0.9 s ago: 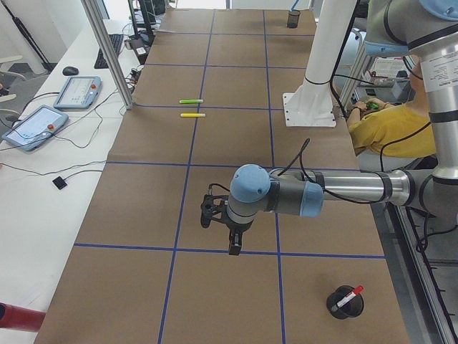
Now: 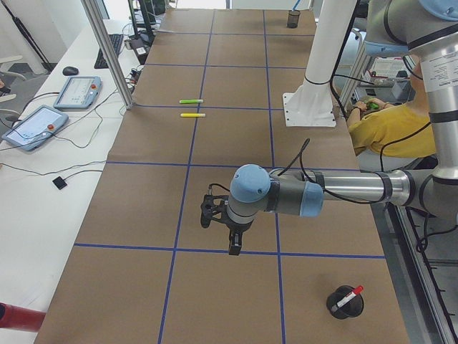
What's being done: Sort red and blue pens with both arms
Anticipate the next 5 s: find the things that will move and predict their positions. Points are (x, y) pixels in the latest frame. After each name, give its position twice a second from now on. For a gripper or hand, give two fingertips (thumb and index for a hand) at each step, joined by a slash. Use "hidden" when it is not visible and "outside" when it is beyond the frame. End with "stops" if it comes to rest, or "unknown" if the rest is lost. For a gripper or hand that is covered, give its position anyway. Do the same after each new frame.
blue pen: (296, 4) (295, 10) (294, 16) stops
hand on the right: (374, 105)/(367, 101) (374, 105)/(367, 101) (374, 105)/(367, 101) (376, 103)/(369, 99) (379, 102)/(373, 97) (380, 101)/(373, 96) stops
robot's left gripper: (232, 249)/(234, 222) (232, 249)/(234, 222) (232, 249)/(234, 222) (232, 249)/(234, 222) (233, 251)/(234, 224) (233, 253)/(235, 226) (233, 255)/(235, 228) (233, 256)/(234, 229) (231, 257)/(231, 230) (226, 255)/(226, 228) (225, 255)/(225, 228)
robot's right gripper: (305, 4)/(304, 4) (306, 4)/(304, 3) (307, 4)/(303, 3) (303, 3)/(295, 1) (286, 2)/outside (263, 0)/outside (241, 4)/outside (223, 10)/(221, 4) (225, 14)/(225, 8) stops

